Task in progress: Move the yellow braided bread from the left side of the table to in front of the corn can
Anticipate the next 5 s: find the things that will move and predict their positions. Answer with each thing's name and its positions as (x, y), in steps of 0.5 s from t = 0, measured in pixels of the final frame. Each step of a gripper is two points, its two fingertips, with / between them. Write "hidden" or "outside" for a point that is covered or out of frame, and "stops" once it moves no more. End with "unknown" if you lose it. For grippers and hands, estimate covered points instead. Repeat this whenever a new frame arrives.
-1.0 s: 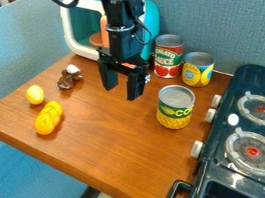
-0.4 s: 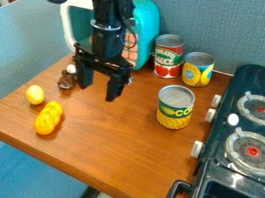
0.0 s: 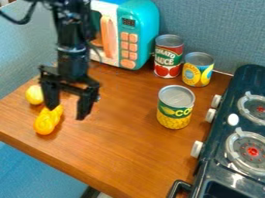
yellow braided bread: (48, 118) (48, 118) (48, 118) (46, 117) (43, 117) (76, 114) (132, 109) (144, 132) (143, 150) stops
black robot gripper: (53, 108)/(81, 118) (36, 114)/(64, 121) (35, 112)/(60, 119) (32, 116)/(57, 122) (30, 120)/(54, 125) (63, 118)/(85, 125) (118, 112)/(140, 123) (129, 135)/(151, 147) (128, 150)/(149, 165) (122, 144)/(145, 159) (95, 105)/(121, 120)

